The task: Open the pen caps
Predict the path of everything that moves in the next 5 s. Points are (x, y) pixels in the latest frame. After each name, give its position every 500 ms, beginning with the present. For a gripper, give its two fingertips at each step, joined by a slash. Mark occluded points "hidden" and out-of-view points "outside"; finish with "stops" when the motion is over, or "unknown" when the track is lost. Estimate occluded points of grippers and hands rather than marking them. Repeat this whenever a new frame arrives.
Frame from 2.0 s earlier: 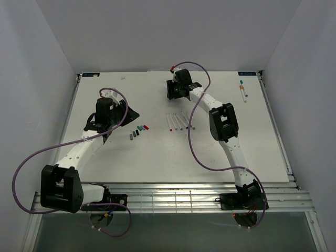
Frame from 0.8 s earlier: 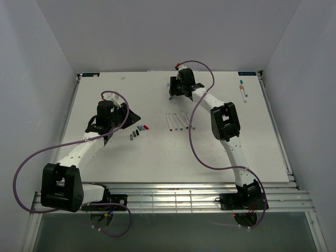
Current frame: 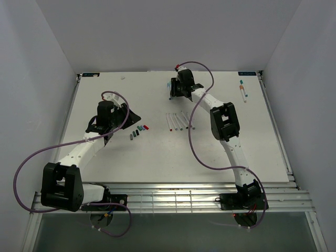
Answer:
white pen with light green end: (173, 89) (173, 90) (179, 93) (186, 100) (182, 117) (174, 128) (170, 131) stops
light green pen cap: (170, 82) (169, 83) (176, 85) (182, 92) (176, 109) (167, 121) (164, 123) (162, 123) hidden hidden hidden
robot's left gripper: (136, 120)/(140, 118) (136, 120)/(141, 118) (137, 121)/(142, 118) (146, 118)/(149, 116) (158, 119)/(162, 116) (163, 123)/(167, 120) (163, 123)/(167, 120) (164, 122)/(166, 120) stops
robot's right gripper: (171, 93)/(176, 93) (174, 94)/(176, 94) (178, 94)/(178, 94) (191, 103)/(191, 103) (185, 124)/(186, 124) (177, 132)/(177, 131) (174, 134)/(174, 134) (171, 135)/(172, 134) (171, 133)/(171, 133) (164, 126)/(167, 125) (163, 128)/(164, 128)

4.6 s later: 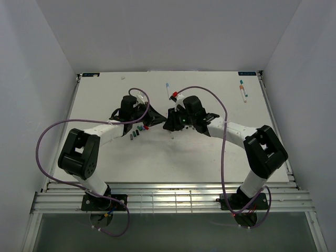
white pen with light green end: (169, 130) (169, 132) (169, 138) (167, 147) (174, 146) (191, 124) (200, 118) (203, 120) (201, 119) (198, 119) (195, 120)
robot's left gripper: (166, 120)/(166, 119) (165, 119)/(166, 119) (166, 120)/(166, 120) (156, 119)/(157, 119) (138, 107)/(138, 106) (128, 129)/(129, 128) (129, 138)/(129, 137) (129, 139)/(131, 137) (129, 140)/(134, 136) (129, 138)/(133, 134) (133, 132)/(138, 128)
robot's right gripper: (163, 127)/(166, 126) (164, 129)/(164, 128) (164, 130)/(165, 130) (156, 130)/(157, 130) (170, 149)/(171, 148) (190, 117)/(192, 117) (201, 117)/(202, 117) (202, 119)/(203, 119) (199, 117)/(201, 117) (197, 117)/(199, 117) (192, 117)/(194, 117)

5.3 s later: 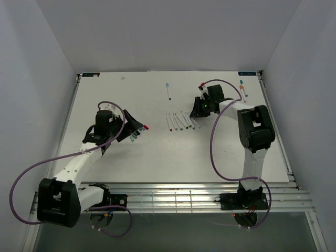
white pen with blue end: (169, 91) (169, 91) hidden hidden (167, 91) (168, 88) (169, 103) (168, 125) (166, 128) (164, 132) (163, 133)
light blue pen cap: (167, 85) (167, 85) hidden hidden hidden (165, 82) (164, 96) (162, 117) (159, 120) (157, 124) hidden
robot's left gripper: (131, 133)/(142, 125) (133, 129)/(143, 123) (133, 127)/(142, 119) (132, 127)/(142, 119) (132, 128)/(142, 121) (131, 130)/(140, 122) (135, 123)/(143, 115) (145, 123)/(151, 117) (153, 130)/(160, 123) (155, 128)/(159, 123) (157, 126)/(159, 123)
robot's right gripper: (190, 116)/(193, 116) (175, 89)/(185, 88) (166, 98)/(175, 96) (166, 98)/(172, 97) (168, 96)/(170, 95) (170, 95)/(170, 95) (171, 87)/(171, 87) (172, 128)/(173, 128) (170, 133)/(170, 133) (167, 135)/(168, 135) (166, 136)/(166, 136)

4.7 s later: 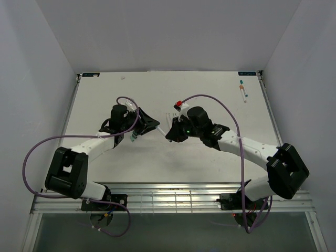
white pen with blue end: (163, 133) (162, 133) (162, 134) (163, 136) (164, 136) (164, 150) (172, 155) (193, 124) (200, 117) stops
light blue pen cap: (156, 126) hidden hidden hidden hidden (136, 107) (135, 105) hidden hidden (132, 143) (132, 142)
robot's left gripper: (156, 127)/(159, 123) (157, 125)/(159, 123) (158, 124)/(159, 123) (159, 125)/(160, 124) (160, 124)/(161, 123) (158, 123)/(159, 122) (136, 102)/(137, 101) (130, 127)/(132, 126) (131, 139)/(132, 138) (129, 143)/(132, 140) (128, 143)/(134, 137)
robot's right gripper: (167, 136)/(167, 136) (166, 137)/(166, 136) (163, 137)/(166, 136) (159, 133)/(159, 133) (161, 135)/(162, 134) (159, 134)/(160, 134) (161, 157)/(162, 156) (190, 114)/(191, 114) (200, 117)/(201, 117) (197, 116)/(198, 116) (195, 115)/(197, 115)

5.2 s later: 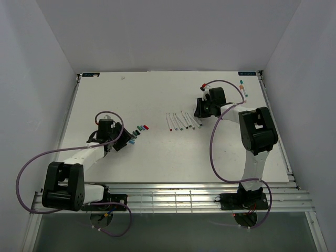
white pen with orange cap: (243, 94) (243, 94) (243, 94) (243, 94) (243, 94) (243, 94) (232, 93) (211, 95) (207, 98) (177, 119) (163, 129)
white pen with teal cap: (244, 88) hidden hidden hidden (244, 88) (244, 88) hidden (257, 93) stops
robot's left gripper: (126, 143)/(134, 137) (127, 138)/(135, 130) (136, 137)/(145, 130) (138, 133)/(146, 127) (138, 134)/(147, 127) (138, 135)/(147, 128) (138, 135)/(147, 128) (137, 129)/(145, 123) (143, 124)/(151, 118) (150, 121)/(156, 114) (151, 123)/(157, 116)
robot's right gripper: (195, 115)/(197, 115) (206, 109)/(212, 109) (238, 96)/(247, 99) (239, 100)/(247, 102) (240, 98)/(248, 100) (240, 97)/(245, 99) (235, 96)/(236, 96) (211, 101)/(212, 101) (214, 100)/(215, 100) (178, 125)/(178, 125) (165, 134)/(166, 133)

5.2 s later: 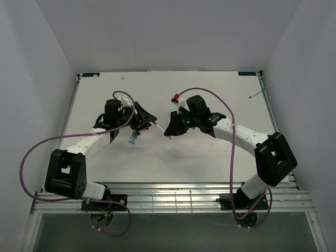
white pen with orange cap: (162, 130) (159, 130) (159, 130) (159, 131) (159, 131) (159, 132) (148, 121) (140, 114) (142, 120) (146, 124) (149, 126)
robot's left gripper: (151, 124)/(157, 118) (153, 122)/(156, 118) (154, 120)/(155, 119) (155, 121)/(156, 120) (155, 121)/(156, 120) (156, 122)/(157, 121) (131, 100)/(132, 99) (135, 106)/(136, 105) (138, 111)/(139, 110) (144, 115)/(145, 114) (146, 116)/(147, 115)
robot's right gripper: (165, 134)/(165, 133) (161, 133)/(162, 133) (160, 133)/(162, 132) (155, 128)/(155, 127) (156, 129)/(157, 129) (157, 131)/(157, 131) (160, 162)/(160, 162) (153, 133)/(159, 129) (149, 126)/(152, 123) (148, 120)/(151, 117) (146, 123)/(149, 121)

